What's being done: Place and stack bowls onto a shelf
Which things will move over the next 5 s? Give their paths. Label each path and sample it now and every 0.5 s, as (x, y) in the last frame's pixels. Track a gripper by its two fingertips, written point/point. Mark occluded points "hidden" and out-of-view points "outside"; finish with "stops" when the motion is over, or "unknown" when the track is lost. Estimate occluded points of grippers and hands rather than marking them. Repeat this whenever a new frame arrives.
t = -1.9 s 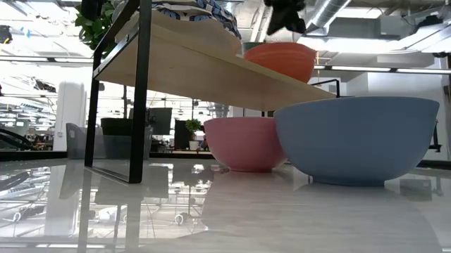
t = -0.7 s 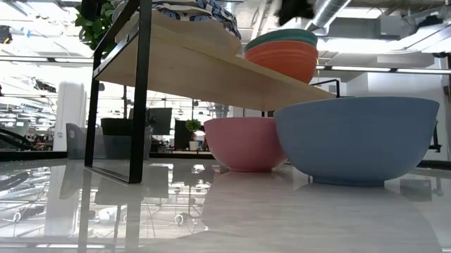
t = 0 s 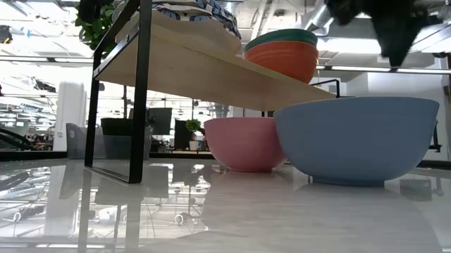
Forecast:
blue bowl: (357, 141) (358, 141) (369, 140) (374, 59) hidden hidden (283, 10) (284, 13) (284, 18) (281, 43) (282, 47)
robot's left gripper: (148, 3)/outside (148, 4)/outside (148, 4)/outside (147, 6)/outside (146, 8)/outside (146, 9)/outside (145, 12)/outside stops
robot's right gripper: (383, 60)/(393, 69) (375, 116)/(389, 124) (385, 142)/(391, 145) (409, 103)/(410, 104) outside outside (298, 20)/(298, 21) (290, 39)/(290, 39) (293, 40)/(295, 42) (294, 38)/(298, 46) (296, 33)/(302, 43)

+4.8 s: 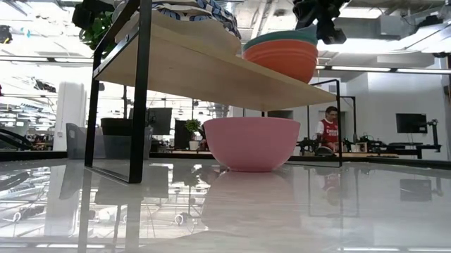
pink bowl: (252, 143) (252, 143) (252, 143) (252, 143) (252, 143) (252, 143) (246, 143) (221, 143) stops
robot's left gripper: (145, 12)/outside (145, 12)/outside (145, 13)/outside (145, 12)/outside (144, 15)/outside (144, 15)/outside (139, 22)/(147, 5) (139, 23)/(147, 6) (156, 54)/(161, 49) (182, 77)/(182, 77) (173, 86)/(173, 86)
robot's right gripper: (293, 37)/(299, 47) (293, 22)/(298, 31) (289, 28)/(291, 32) (291, 37)/(293, 39) (332, 14)/(331, 18) (354, 64)/(334, 71) (323, 122)/(300, 116) (324, 123)/(303, 115) (413, 122)/(407, 123) outside outside

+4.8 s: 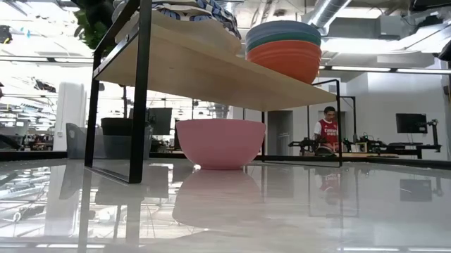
pink bowl: (221, 143) (221, 143) (221, 143) (221, 143) (221, 143) (221, 143) (225, 143) (230, 143) (236, 143) (241, 143) (245, 143)
white wavy dish with blue pattern: (179, 30) (183, 28) (187, 27) (188, 26) (188, 26) (188, 26) (189, 25) (191, 24) stops
robot's left gripper: (182, 79)/(182, 79) (162, 102)/(162, 102) (153, 125)/(153, 125) (160, 129)/(160, 129) (165, 132)/(165, 132) (174, 146)/(174, 146) (202, 156)/(202, 156) (211, 155)/(211, 155) (191, 162)/(191, 162) (205, 154)/(205, 154) (216, 165)/(216, 165)
robot's right gripper: outside outside outside outside outside outside (447, 113)/(446, 114) (420, 109)/(418, 109) (398, 104)/(395, 105) (377, 101)/(376, 103) (328, 89)/(327, 91)

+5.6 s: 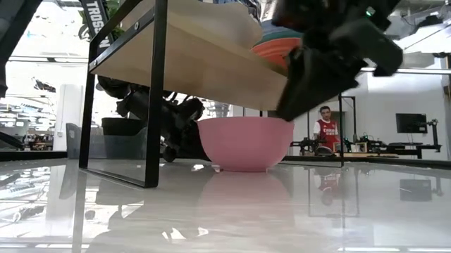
green bowl: (288, 52) (288, 52) (283, 53) (278, 55) (278, 55) (278, 55) (280, 54) (282, 54) stops
blue bowl: (288, 41) (288, 41) (283, 43) (278, 45) (278, 45) (278, 45) (280, 45) (282, 44) stops
pink bowl: (246, 143) (246, 143) (246, 143) (249, 143) (269, 139) (290, 136) (319, 136) (346, 135) (372, 131) (397, 127) (404, 98)
orange bowl: (288, 61) (288, 61) (283, 62) (278, 63) (278, 63) (278, 63) (280, 63) (282, 62) stops
robot's left gripper: (214, 166)/(214, 166) (213, 167)/(213, 167) (209, 168)/(209, 168) (207, 171)/(207, 171) (207, 169)/(207, 169) (195, 164)/(195, 164) (185, 153)/(185, 153) (187, 136)/(187, 136) (189, 116)/(189, 116) (190, 86)/(190, 86) (192, 53)/(192, 53)
robot's right gripper: (289, 115)/(280, 112) (278, 112)/(271, 105) (281, 124)/(274, 117) (280, 126)/(273, 120) (299, 132)/(287, 127) (334, 145)/(328, 143) (332, 142)/(332, 142) (373, 119)/(373, 119) (427, 107)/(426, 108) (448, 92)/(447, 92) outside

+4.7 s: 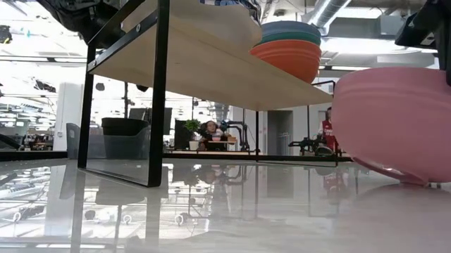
pink bowl: (407, 126) (402, 79) (397, 33) hidden hidden hidden (278, 4) (280, 6) (285, 5) (290, 3) (293, 6)
robot's left gripper: (192, 71)/(192, 71) (193, 37)/(193, 37) outside outside outside outside outside outside outside outside outside
robot's right gripper: outside outside outside outside outside outside outside outside outside outside (329, 7)/(328, 7)

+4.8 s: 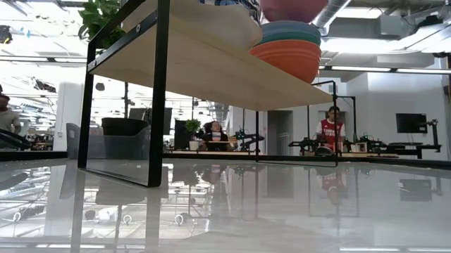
pink bowl: (293, 2) (292, 11) (290, 19) (290, 27) (290, 31) stops
robot's left gripper: outside outside outside outside outside outside outside outside (116, 0)/(116, 0) (124, 44)/(124, 44) (126, 63)/(126, 63)
robot's right gripper: outside (329, 6)/(328, 6) (321, 17)/(320, 17) (321, 19)/(319, 19) (322, 21)/(316, 21) (323, 11)/(308, 12) outside outside outside (383, 14)/(365, 34) (377, 43)/(362, 61)

